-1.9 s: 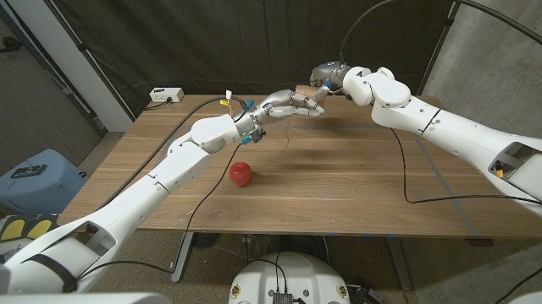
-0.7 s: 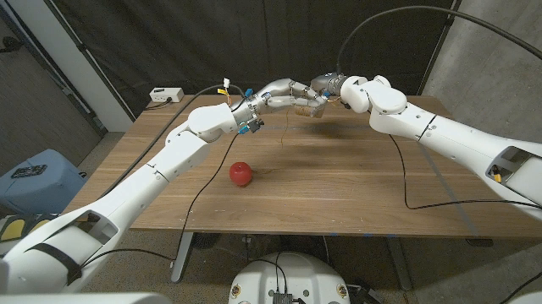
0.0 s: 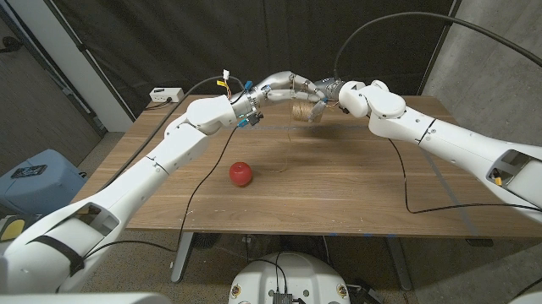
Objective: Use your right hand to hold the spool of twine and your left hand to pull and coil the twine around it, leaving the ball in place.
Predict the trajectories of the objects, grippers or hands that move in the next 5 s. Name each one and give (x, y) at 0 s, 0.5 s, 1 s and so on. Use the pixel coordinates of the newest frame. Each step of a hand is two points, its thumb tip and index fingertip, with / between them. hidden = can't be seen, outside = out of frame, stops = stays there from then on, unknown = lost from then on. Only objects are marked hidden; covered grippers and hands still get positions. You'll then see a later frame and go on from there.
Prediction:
spool of brown twine: (306, 112) (303, 115) (299, 119) (296, 123) (295, 128) (296, 130) (298, 130) (299, 132) (299, 135) (298, 138) (296, 141)
left hand: (317, 99)/(325, 98) (315, 96)/(323, 94) (314, 93)/(322, 91) (313, 91)/(321, 90) (311, 90)/(320, 89) (309, 88)/(318, 88) (307, 86)/(316, 85) (306, 83)/(315, 82) stops
right hand: (310, 121)/(308, 102) (307, 124)/(305, 105) (304, 127)/(302, 108) (302, 131)/(300, 113) (300, 136)/(298, 117) (300, 139)/(298, 120) (302, 140)/(299, 120) (304, 141)/(301, 121) (304, 144)/(301, 124) (303, 147)/(299, 127) (301, 150)/(296, 128)

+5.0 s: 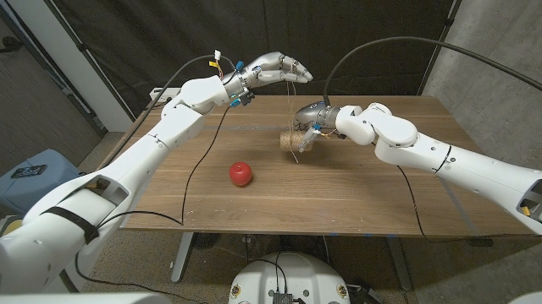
spool of brown twine: (296, 141) (295, 141) (295, 140) (296, 140) (298, 141) (301, 144) (303, 146) (306, 146) (307, 145) (308, 142) (308, 139)
left hand: (304, 80)/(313, 79) (303, 81)/(312, 79) (302, 81)/(311, 79) (303, 81)/(311, 80) (303, 81)/(311, 80) (303, 82)/(311, 80) (302, 82)/(310, 82) (301, 83)/(308, 82) (300, 84)/(306, 83) (298, 85)/(304, 84) (296, 86)/(302, 85)
right hand: (301, 150)/(296, 128) (300, 150)/(296, 128) (300, 150)/(296, 127) (302, 150)/(298, 127) (305, 152)/(300, 128) (308, 155)/(303, 130) (311, 157)/(304, 133) (313, 158)/(306, 133) (314, 156)/(307, 131) (315, 154)/(309, 128) (317, 151)/(310, 125)

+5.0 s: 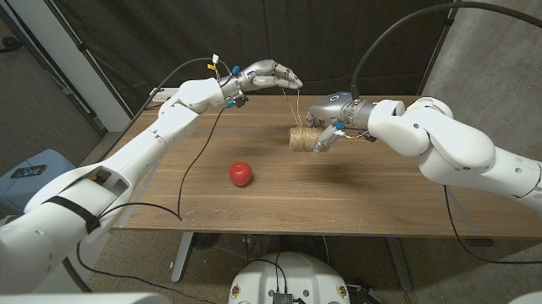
spool of brown twine: (308, 139) (306, 138) (303, 138) (301, 133) (300, 129) (298, 125) (295, 117) (295, 114) (294, 111) (292, 108) (288, 106)
left hand: (296, 86)/(302, 85) (293, 90)/(299, 89) (290, 93)/(296, 93) (290, 95)/(296, 95) (290, 98)/(296, 98) (290, 101)/(296, 101) (289, 101)/(295, 101) (287, 101)/(293, 101) (285, 102)/(291, 102) (284, 104)/(289, 104) (280, 107)/(286, 107)
right hand: (317, 151)/(310, 125) (314, 150)/(307, 124) (312, 149)/(305, 122) (310, 146)/(303, 118) (308, 142)/(301, 113) (307, 138)/(300, 108) (305, 131)/(297, 101) (305, 127)/(295, 96) (304, 123)/(294, 92) (304, 120)/(293, 90) (300, 119)/(289, 88)

